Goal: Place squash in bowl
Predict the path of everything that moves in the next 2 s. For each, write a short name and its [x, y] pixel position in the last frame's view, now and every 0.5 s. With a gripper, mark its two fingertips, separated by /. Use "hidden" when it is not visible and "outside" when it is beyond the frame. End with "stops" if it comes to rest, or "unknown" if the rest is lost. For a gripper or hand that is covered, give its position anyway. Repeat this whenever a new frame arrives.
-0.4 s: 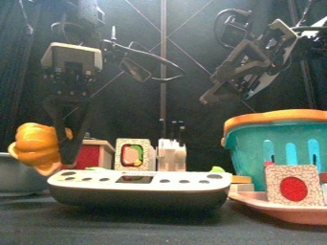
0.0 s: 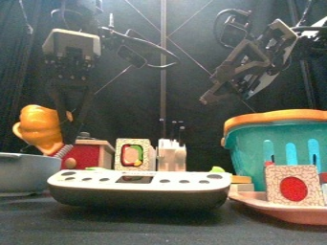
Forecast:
orange toy squash: [41, 128] [25, 114] [11, 157] [0, 166] [0, 166]
left gripper: [69, 144]/[66, 142] [51, 129]/[50, 128] [36, 155]/[39, 155] [52, 151]/[39, 148] [64, 143]/[50, 142]

